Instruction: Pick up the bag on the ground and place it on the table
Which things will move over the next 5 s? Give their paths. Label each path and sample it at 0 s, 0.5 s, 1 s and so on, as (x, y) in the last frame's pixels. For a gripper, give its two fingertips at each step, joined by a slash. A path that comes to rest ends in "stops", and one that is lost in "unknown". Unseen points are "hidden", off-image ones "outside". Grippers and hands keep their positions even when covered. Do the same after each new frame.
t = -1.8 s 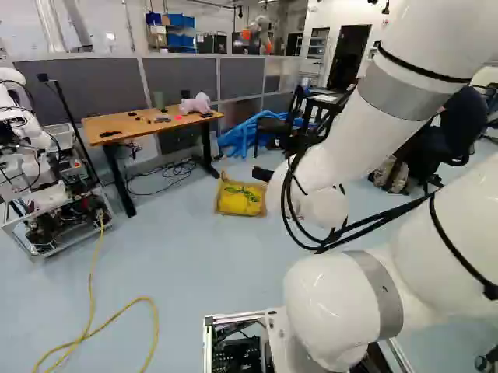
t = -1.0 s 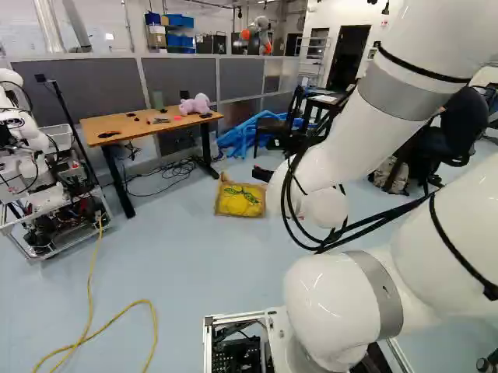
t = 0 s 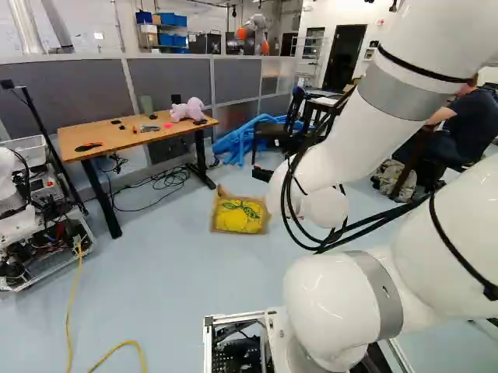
yellow lemon-print tote bag: (240, 213) (240, 221) (240, 231) (241, 241) (242, 252) (242, 262) (242, 267) stops
robot's right gripper: (258, 169)/(292, 167) (258, 169)/(292, 167) (258, 169)/(292, 167) (258, 169)/(292, 167) (258, 169)/(292, 167) (258, 169)/(292, 167) (258, 171)/(291, 170) (252, 178)/(284, 176) (246, 186)/(277, 183) (244, 192)/(274, 189) (245, 198)/(273, 195)

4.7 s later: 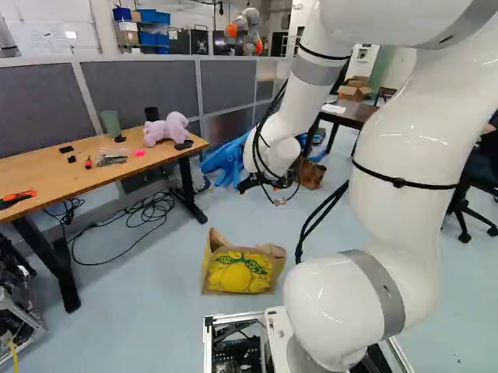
robot's right gripper: (244, 194)/(273, 191) (245, 201)/(273, 198) (244, 207)/(272, 203) (244, 214)/(271, 208) (245, 222)/(268, 210) (247, 230)/(265, 213) (250, 237)/(261, 217) (250, 242)/(259, 221) (250, 247)/(259, 226) (249, 251)/(258, 231) (249, 256)/(258, 235)

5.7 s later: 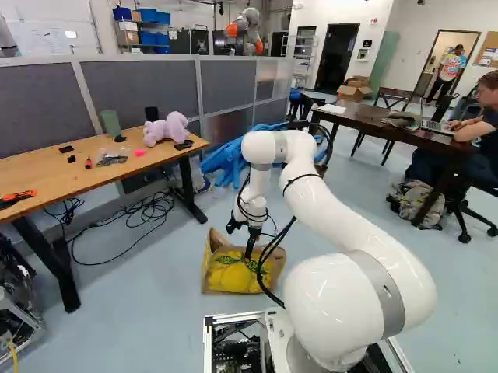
yellow lemon-print tote bag: (242, 267) (242, 267) (242, 267) (242, 267) (243, 264) (243, 260) (244, 256) (247, 252) (249, 251) (251, 248) (252, 244)
robot's right gripper: (249, 262)/(257, 242) (248, 266)/(257, 246) (248, 270)/(256, 250) (248, 272)/(256, 253) (251, 266)/(253, 261) (252, 261)/(252, 259) (252, 257)/(253, 256) (253, 253)/(254, 252) (253, 249)/(254, 248) (254, 245)/(255, 244) (254, 240)/(255, 240)

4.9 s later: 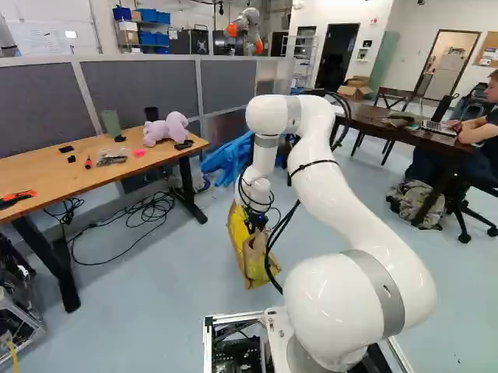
yellow lemon-print tote bag: (252, 246) (252, 239) (252, 230) (251, 220) (251, 212) (251, 205) (252, 201) (254, 198) (255, 196) (256, 194) (258, 186)
robot's right gripper: (254, 241)/(255, 241) (254, 236)/(256, 235) (254, 227)/(255, 226) (253, 217)/(255, 216) (253, 208)/(254, 208) (253, 201)/(254, 201) (254, 196)/(255, 196) (255, 193)/(257, 193) (257, 191)/(259, 191) (259, 189)/(261, 189) (260, 182)/(262, 182)

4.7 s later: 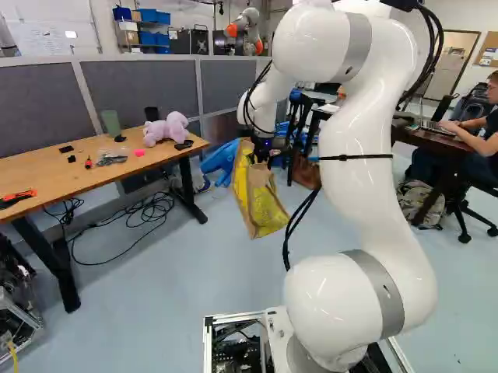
yellow lemon-print tote bag: (257, 191) (258, 183) (259, 173) (260, 166) (261, 160) (262, 153) (264, 146) (266, 138) (268, 130) (270, 120) (271, 115)
robot's right gripper: (260, 187)/(262, 187) (260, 179)/(262, 179) (261, 171)/(262, 171) (262, 164)/(263, 163) (263, 157)/(265, 157) (265, 150)/(266, 150) (266, 143)/(268, 142) (268, 134)/(270, 134) (270, 125)/(272, 125) (272, 116)/(274, 116) (273, 111)/(275, 111)

